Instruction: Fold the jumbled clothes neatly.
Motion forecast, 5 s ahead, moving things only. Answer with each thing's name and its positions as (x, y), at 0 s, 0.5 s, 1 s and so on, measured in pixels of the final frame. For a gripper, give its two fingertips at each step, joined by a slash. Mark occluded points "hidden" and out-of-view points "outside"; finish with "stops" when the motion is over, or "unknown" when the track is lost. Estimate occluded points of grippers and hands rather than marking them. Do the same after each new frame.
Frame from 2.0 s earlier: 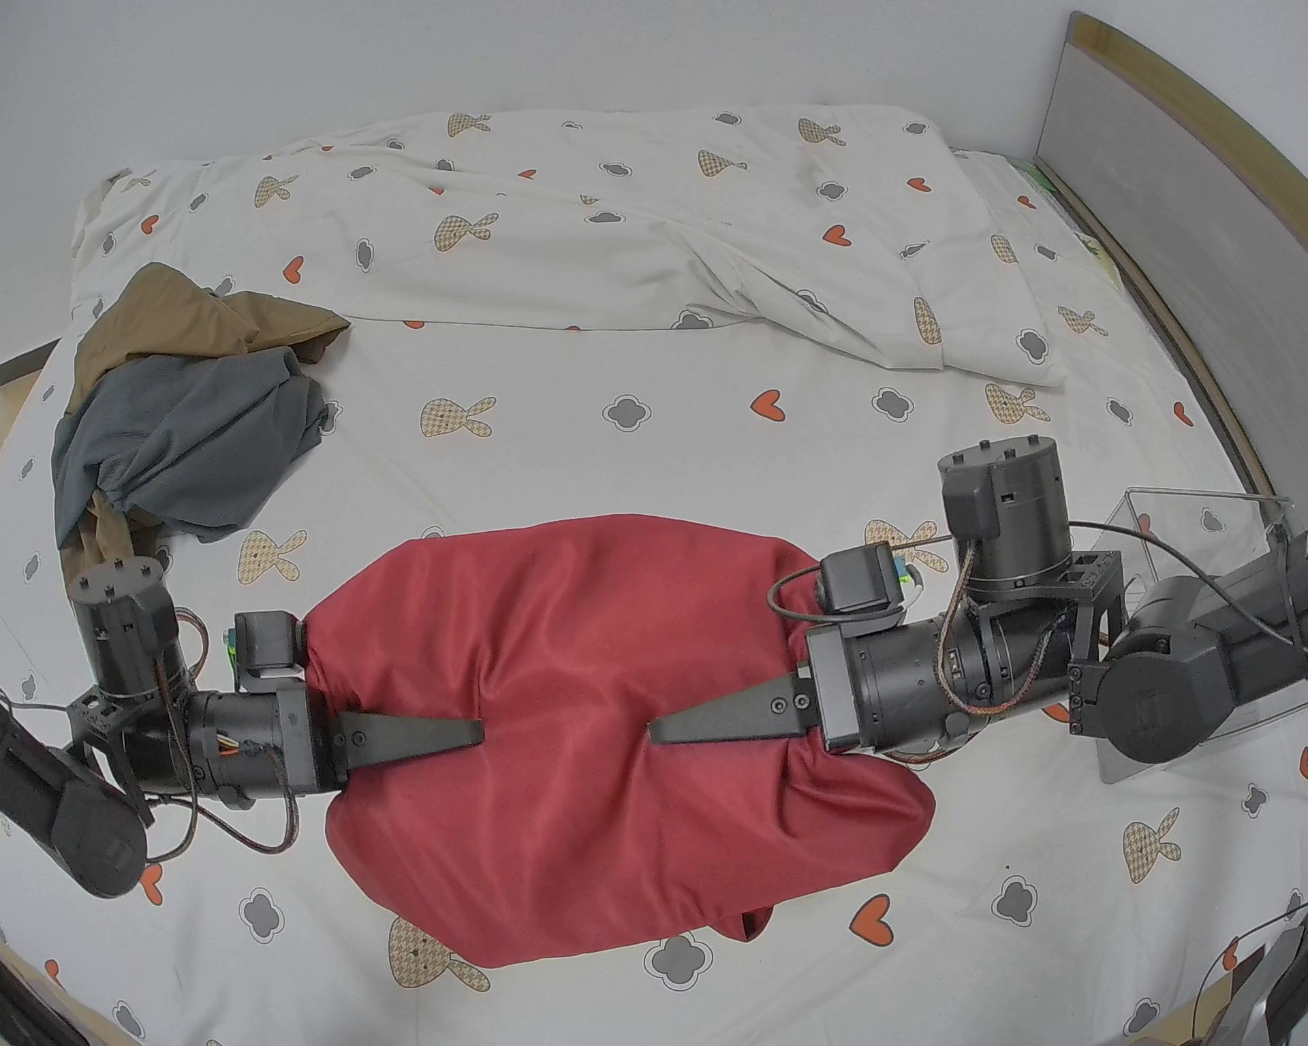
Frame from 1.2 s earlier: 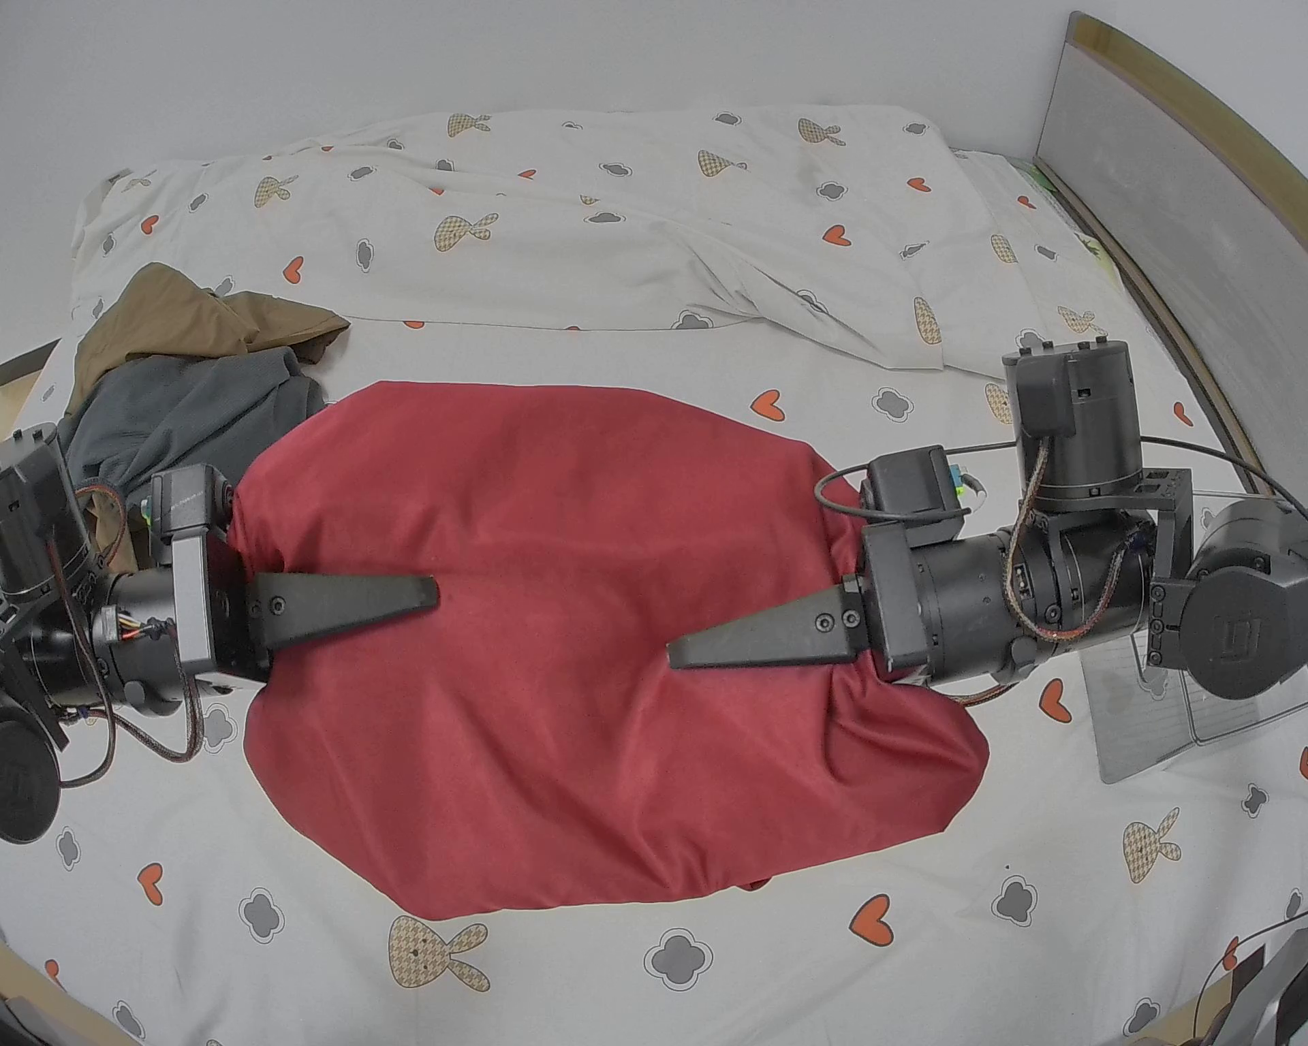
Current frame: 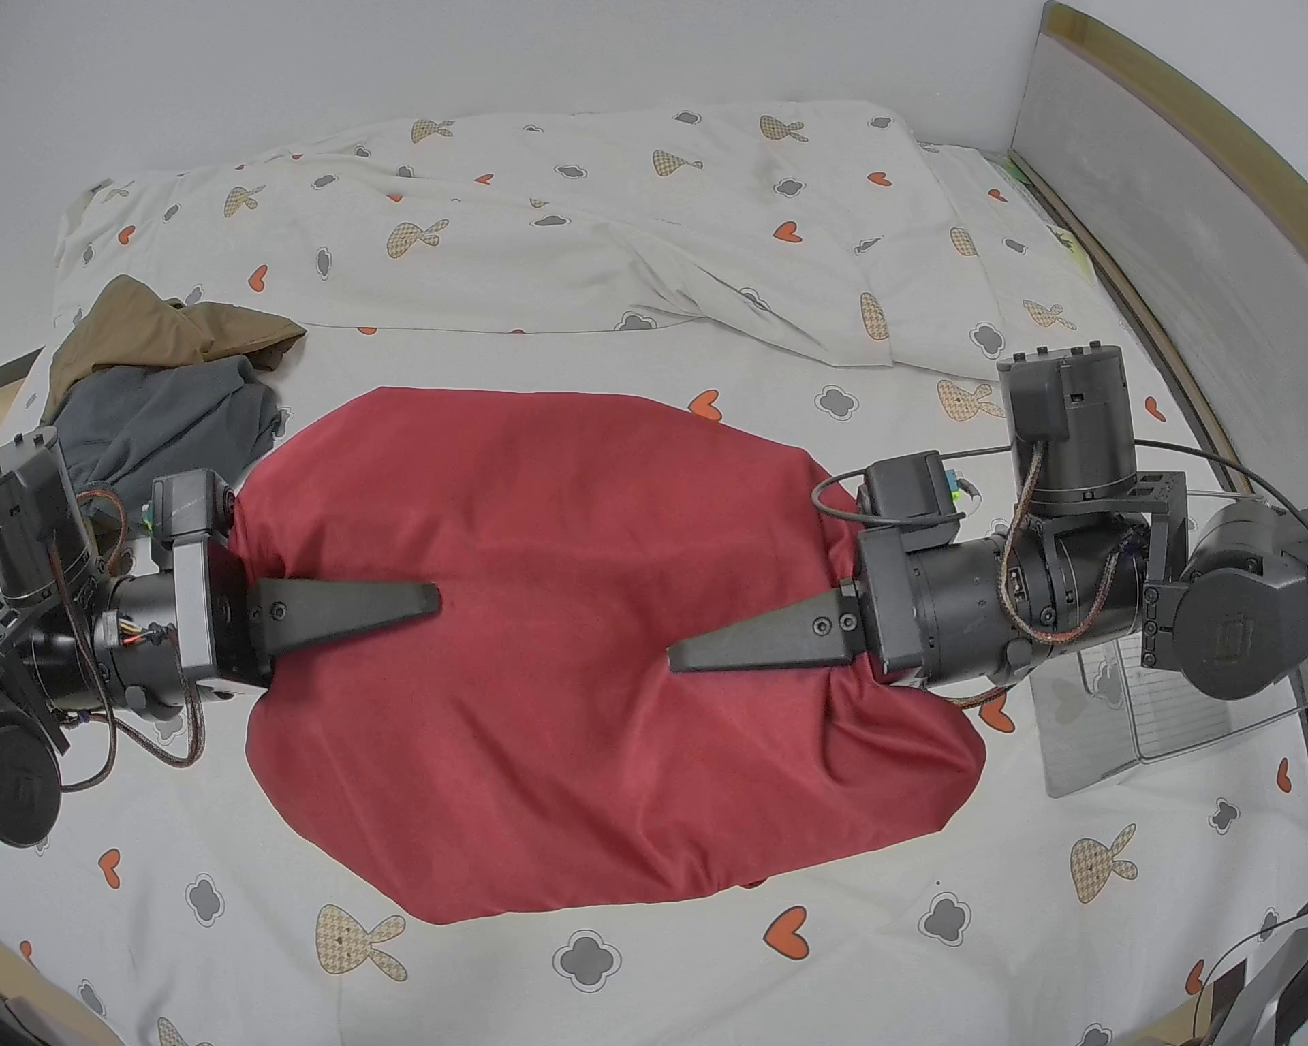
red garment: (589, 650) (593, 652) (595, 654) (595, 654) (599, 658) (605, 663) (607, 664) (607, 664) (607, 664) (615, 656) (652, 609)
clear plastic bin: (1200, 631) (1114, 637) (1026, 648) (943, 666) (926, 670) (918, 654) (901, 616) (885, 584) (838, 537) stops
robot's left gripper: (432, 592)/(428, 586) (438, 597)/(434, 592) (439, 599)/(436, 593) (438, 599)/(434, 594) (446, 608)/(443, 602) (452, 612)/(448, 607) (453, 616)/(449, 611) (453, 616)/(449, 611) (452, 615)/(448, 610) (460, 610)/(457, 605) (530, 580)/(528, 575)
robot's right gripper: (677, 650)/(685, 656) (679, 655)/(687, 661) (682, 657)/(690, 663) (683, 658)/(691, 664) (686, 656)/(694, 662) (687, 659)/(695, 665) (688, 662)/(696, 668) (687, 661)/(695, 667) (690, 664)/(698, 670) (708, 647)/(715, 654) (753, 605)/(759, 611)

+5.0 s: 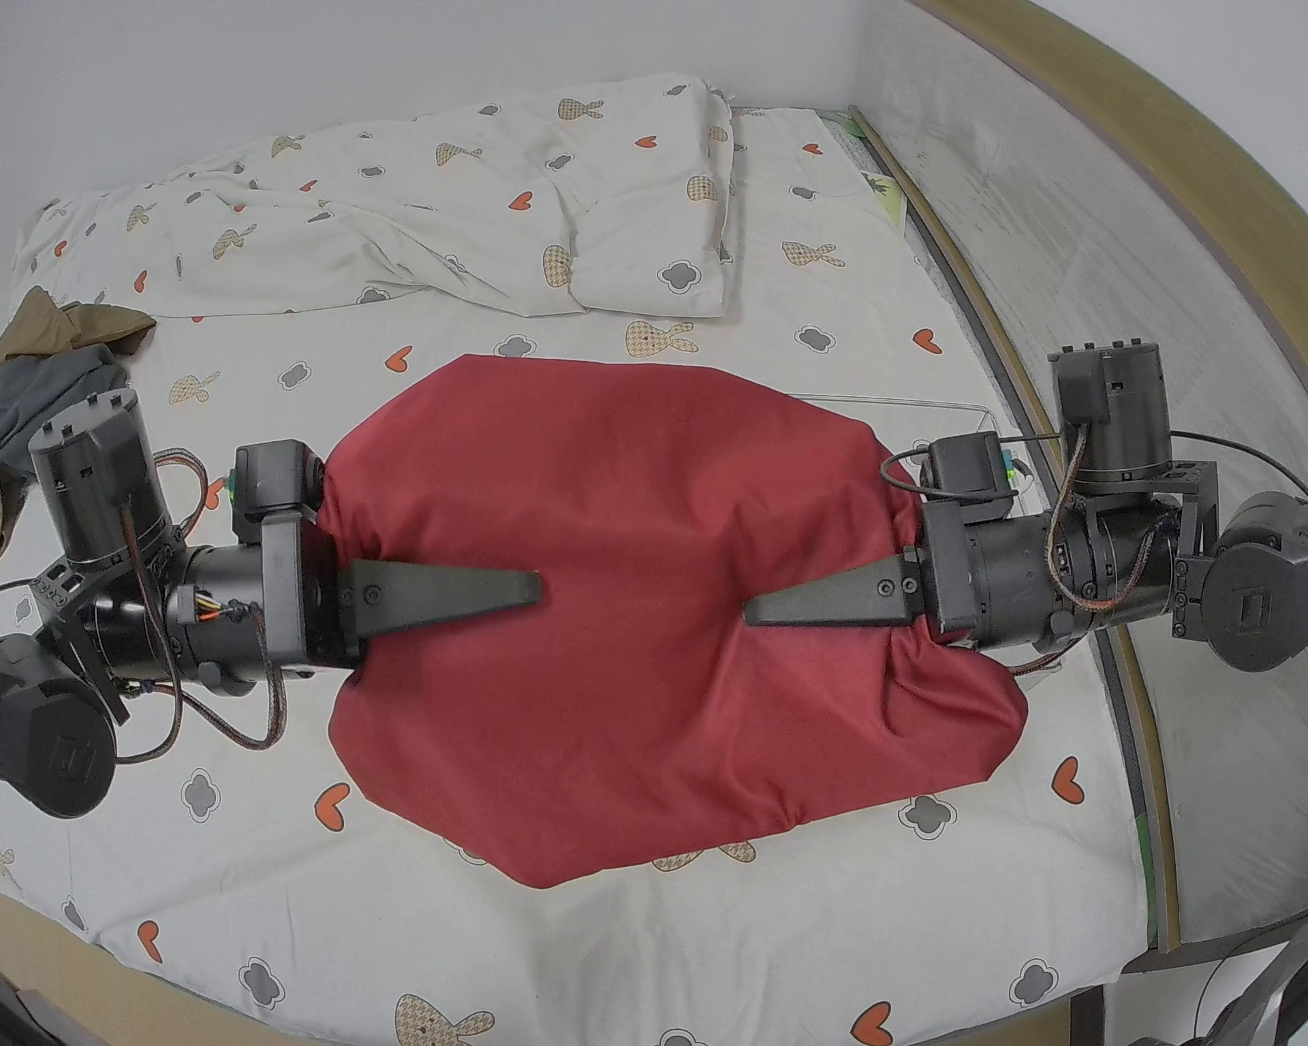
red garment: (652, 609) (685, 580) (725, 567) (735, 567) (736, 569) (736, 573) (736, 575) (742, 577) (771, 581) (800, 585) (826, 592)
clear plastic bin: (838, 537) (838, 537) (838, 537) hidden hidden hidden hidden hidden hidden hidden (832, 652)
robot's left gripper: (530, 580)/(528, 575) (588, 578)/(588, 577) (630, 550)/(632, 547) (630, 553)/(631, 550) (623, 542)/(624, 538) (621, 545)/(622, 541) (620, 544)/(620, 539) (619, 546)/(620, 541) (623, 559)/(623, 556) (696, 585)/(699, 583) (743, 605)/(747, 604)
robot's right gripper: (753, 605)/(759, 611) (784, 568)/(789, 575) (839, 531)/(843, 538) (848, 533)/(852, 540) (860, 541)/(863, 549) (861, 550)/(864, 558) (862, 548)/(865, 555) (862, 548)/(866, 555) (870, 540)/(873, 547) (909, 528)/(911, 536) (955, 542)/(958, 549)

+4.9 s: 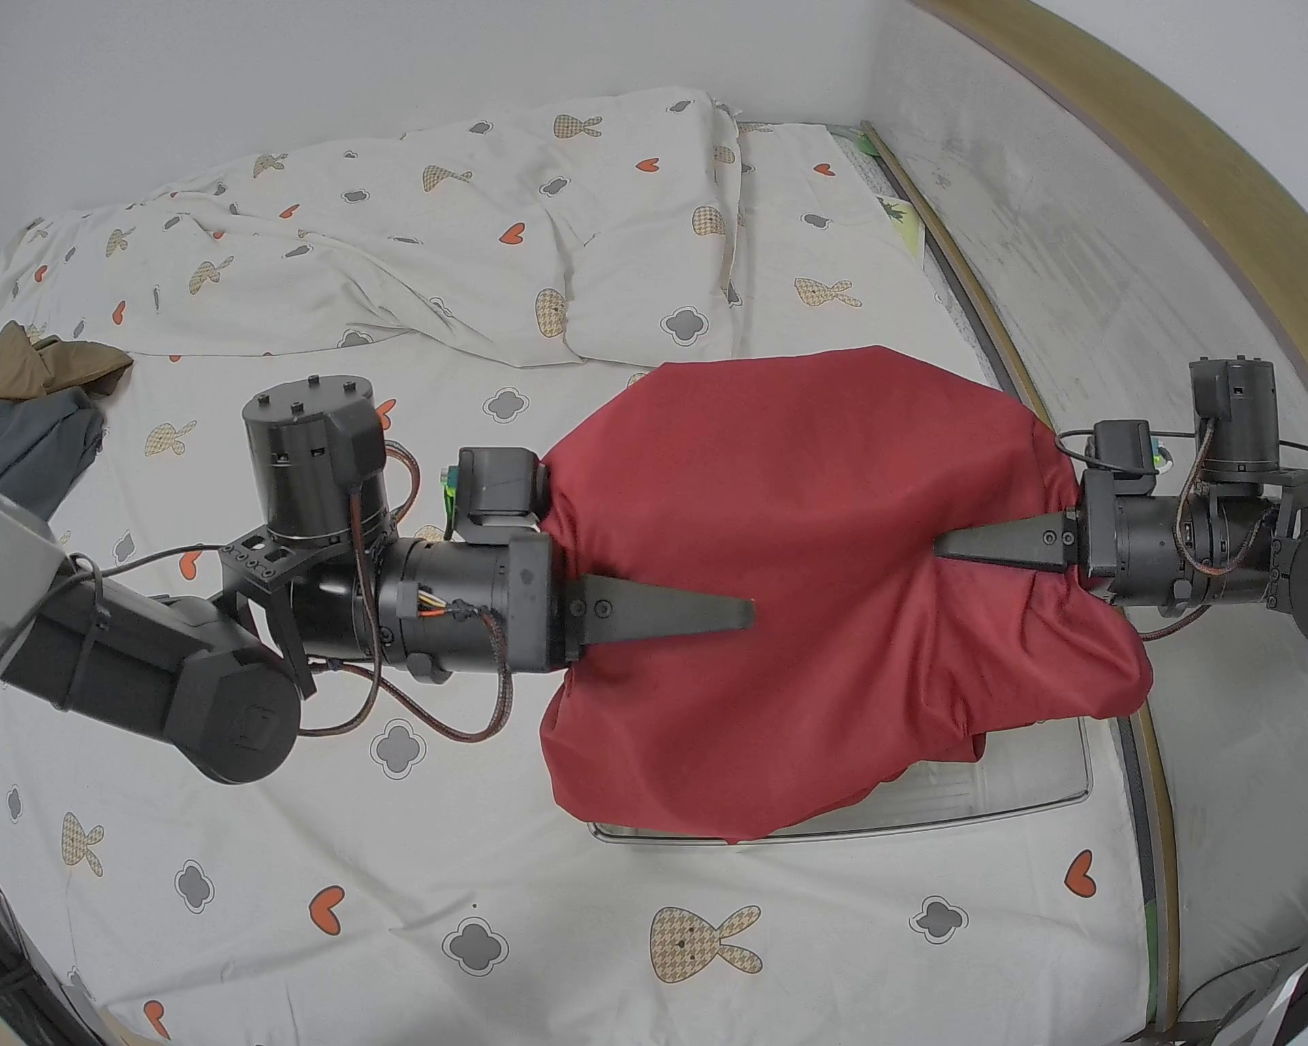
red garment: (824, 588) (834, 607) (844, 609) (850, 612) (849, 623) (842, 624) (835, 625) (827, 623) (819, 620) stops
clear plastic bin: (832, 652) (832, 652) (831, 656) (828, 656) (826, 655) (816, 652) (807, 649) stops
robot's left gripper: (738, 605)/(741, 604) (750, 606)/(754, 604) (763, 596)/(768, 594) (767, 612)/(772, 610) (747, 602)/(780, 587) (714, 563)/(742, 546) (750, 595)/(784, 601) (727, 556)/(759, 566) (696, 544)/(737, 572) (674, 531)/(733, 563) (650, 492)/(722, 526)
robot's right gripper: (947, 538)/(950, 546) (959, 564)/(962, 570) (958, 568)/(961, 574) (949, 589)/(953, 594) (941, 573)/(968, 600) (942, 569)/(980, 587) (929, 593)/(968, 605) (930, 599)/(968, 610) (929, 602)/(968, 612) (921, 582)/(976, 593) (912, 576)/(984, 583)

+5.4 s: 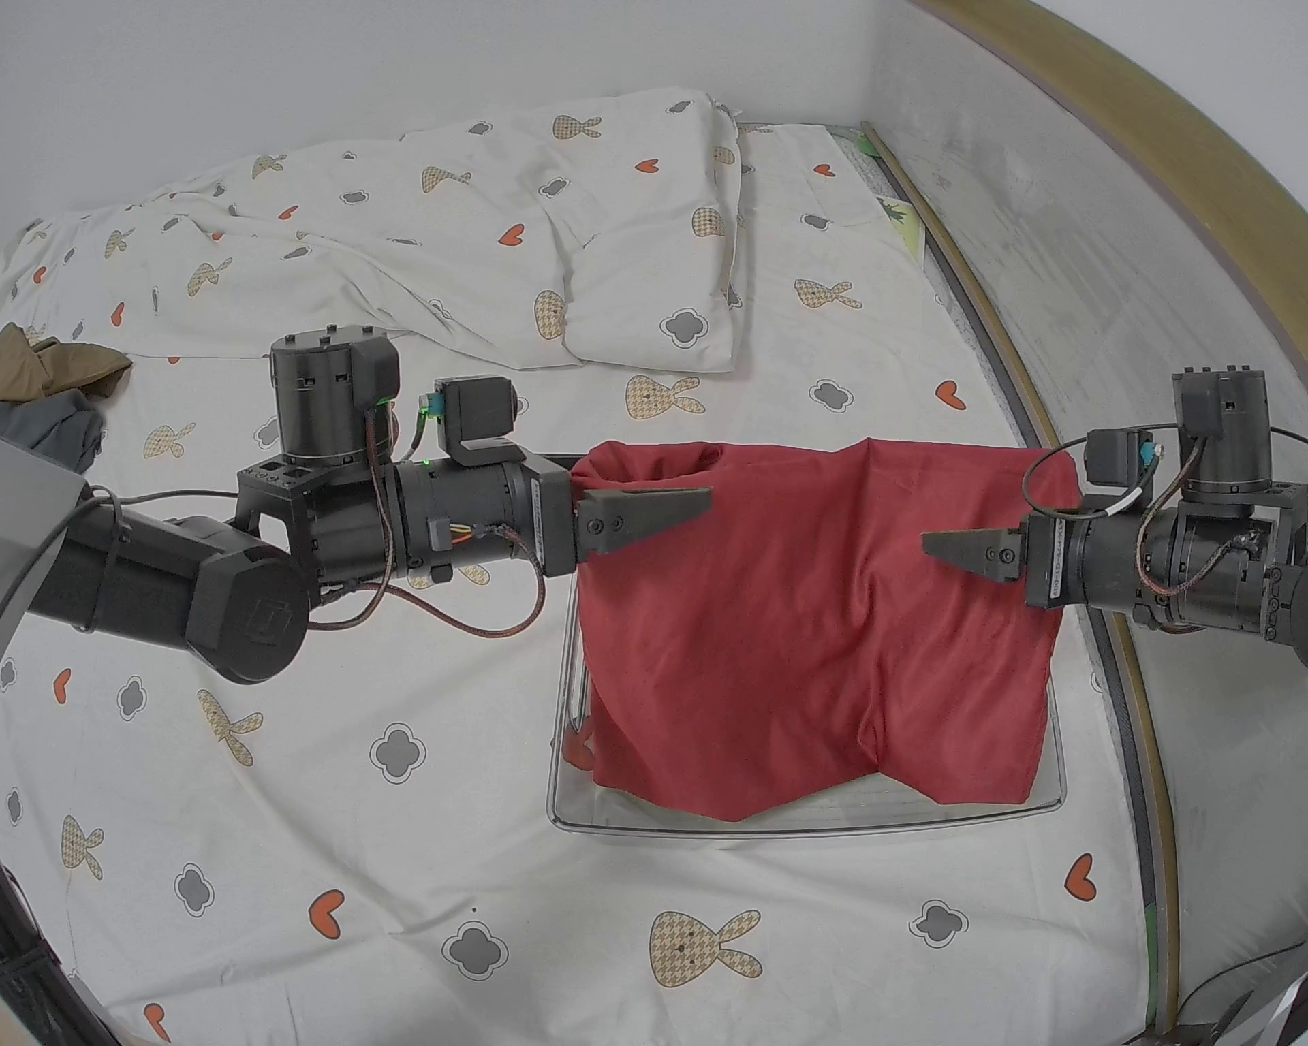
robot's left gripper: (625, 460)/(701, 491) (561, 396)/(640, 419) (641, 408)/(735, 427) (753, 538)/(845, 571) (697, 499)/(777, 522) (691, 515)/(770, 540) (649, 399)/(740, 422) (348, 535)/(435, 558) (157, 776)/(253, 812) (105, 821)/(202, 863) (95, 869)/(192, 912)
robot's right gripper: (930, 534)/(1014, 532) (991, 438)/(1075, 444) (1015, 407)/(1077, 426) (949, 534)/(1003, 551) (889, 556)/(953, 573) (870, 537)/(934, 554) (980, 544)/(1029, 558) (1171, 718)/(1199, 678) (1147, 942)/(1205, 878) (1187, 894)/(1259, 840) (1194, 899)/(1267, 839)

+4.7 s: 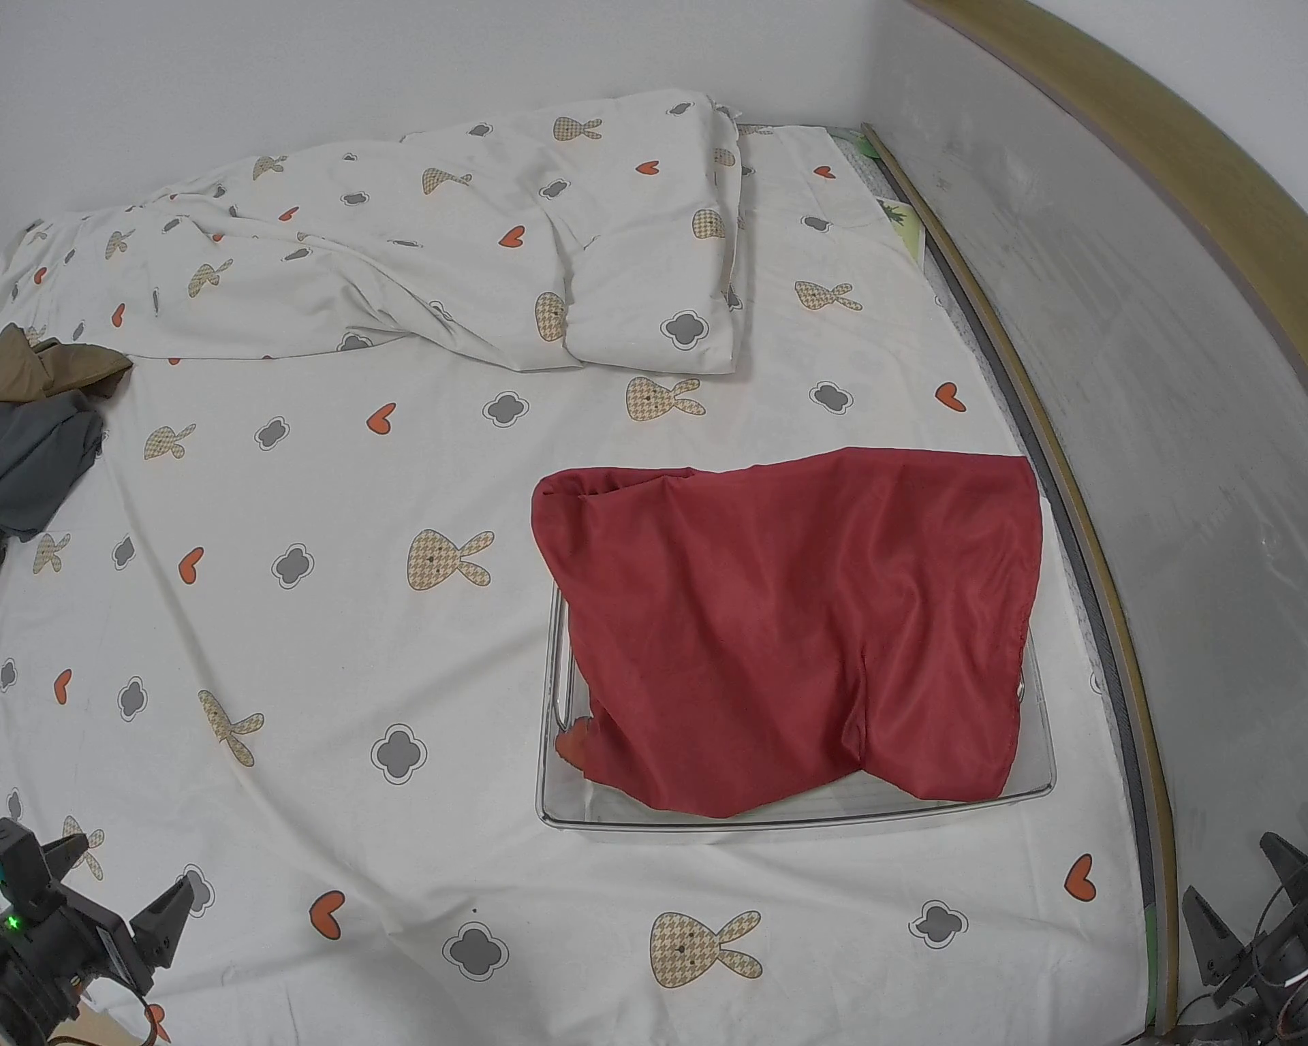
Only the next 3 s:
robot's left gripper: (92, 832)/(189, 873) (100, 885)/(197, 931) (110, 893)/(206, 954) (75, 880)/(169, 935) (66, 878)/(161, 936) stops

